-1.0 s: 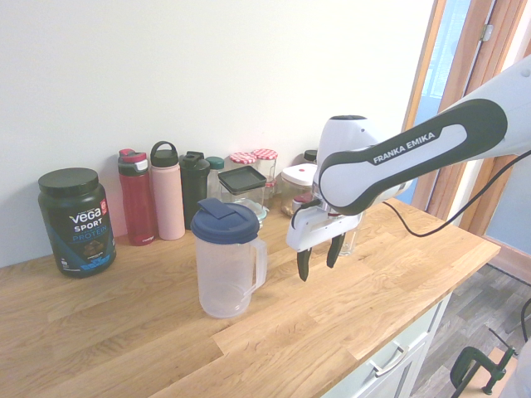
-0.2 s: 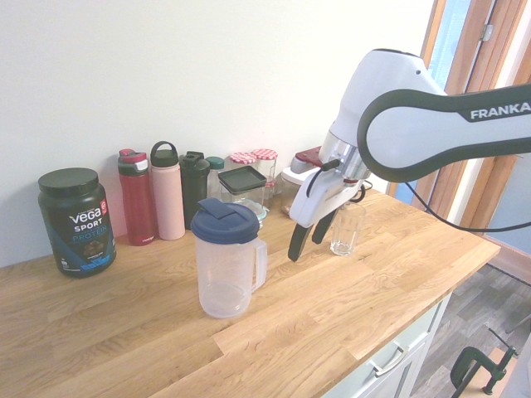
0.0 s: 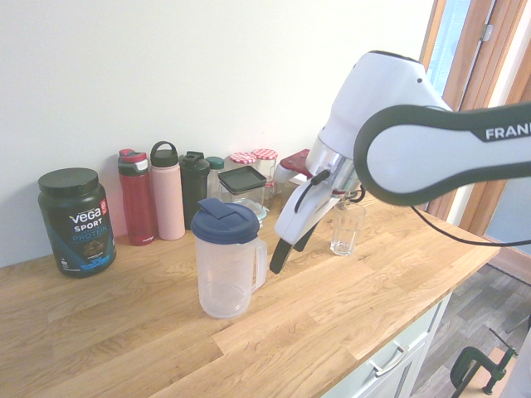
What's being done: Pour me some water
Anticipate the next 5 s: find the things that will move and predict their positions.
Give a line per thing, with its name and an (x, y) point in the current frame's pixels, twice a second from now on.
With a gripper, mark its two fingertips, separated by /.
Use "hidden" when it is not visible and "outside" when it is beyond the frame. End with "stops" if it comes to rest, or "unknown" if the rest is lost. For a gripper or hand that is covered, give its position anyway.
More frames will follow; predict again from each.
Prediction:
clear pitcher with blue lid: (227, 259) (227, 259) (227, 259) (227, 256) (227, 256) (288, 239) (349, 221) (396, 207) (428, 198) (410, 194) (393, 188)
Franka robot gripper: (275, 272)/(297, 250) (246, 281)/(275, 259) (236, 272)/(265, 252) (242, 268)/(259, 258) (246, 266)/(256, 260) (311, 243)/(316, 238) (377, 221)/(377, 216) (426, 203)/(423, 199) (456, 189)/(452, 185) (435, 181)/(430, 177) (416, 173)/(412, 170)

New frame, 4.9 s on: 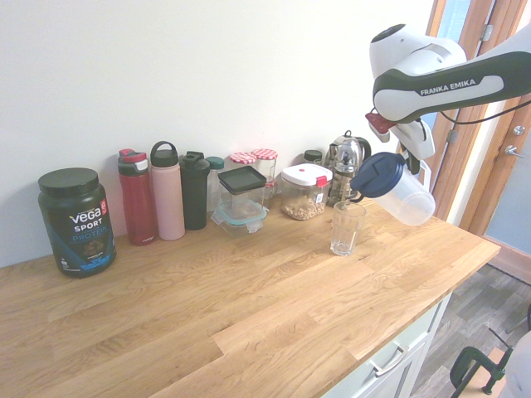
clear pitcher with blue lid: (393, 188) (394, 186) (394, 184) (398, 182) (404, 180) (422, 183) (423, 197) (349, 213) (265, 223) (224, 247) (210, 262)
Franka robot gripper: (416, 173)/(412, 170) (417, 172)/(413, 169) (419, 171)/(415, 168) (423, 173)/(421, 169) (427, 176)/(427, 172) (445, 183)/(445, 178) (448, 198)/(451, 193) (373, 222)/(380, 216) (285, 236)/(295, 232) (238, 261)/(249, 257) (223, 278)/(234, 273)

